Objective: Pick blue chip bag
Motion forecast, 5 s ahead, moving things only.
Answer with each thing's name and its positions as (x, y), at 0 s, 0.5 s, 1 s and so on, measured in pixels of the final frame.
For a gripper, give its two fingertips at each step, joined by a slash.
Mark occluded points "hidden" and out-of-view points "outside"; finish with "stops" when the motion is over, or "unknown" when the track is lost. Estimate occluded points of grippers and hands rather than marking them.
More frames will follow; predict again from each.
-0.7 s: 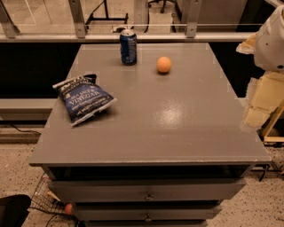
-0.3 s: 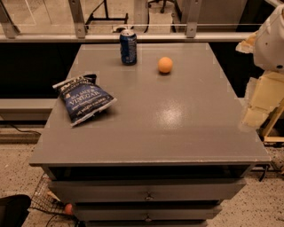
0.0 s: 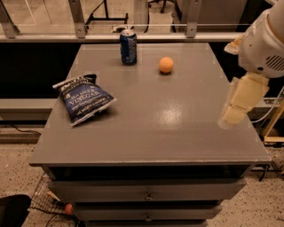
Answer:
blue chip bag: (84, 98) (84, 98) (84, 98) (84, 98) (84, 98) (84, 98) (84, 98) (84, 98) (83, 96) (82, 94) (81, 93)
robot gripper: (225, 125)/(226, 50) (174, 108)/(196, 47) (137, 93)/(169, 45) (116, 82)/(153, 43) (106, 86)/(139, 49) (92, 92)/(120, 58) (82, 98)/(108, 66) (75, 105)/(99, 73) (73, 106)/(94, 78) (73, 106)/(89, 82) (74, 103)/(87, 87)

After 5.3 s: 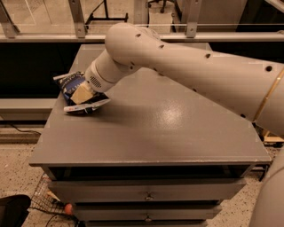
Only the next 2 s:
blue chip bag: (81, 92) (81, 92) (77, 86) (80, 75) (85, 67)
robot gripper: (74, 102)/(84, 89) (74, 101)/(83, 90) (72, 95)/(81, 85) (77, 84)/(85, 73) (83, 77)/(91, 66)

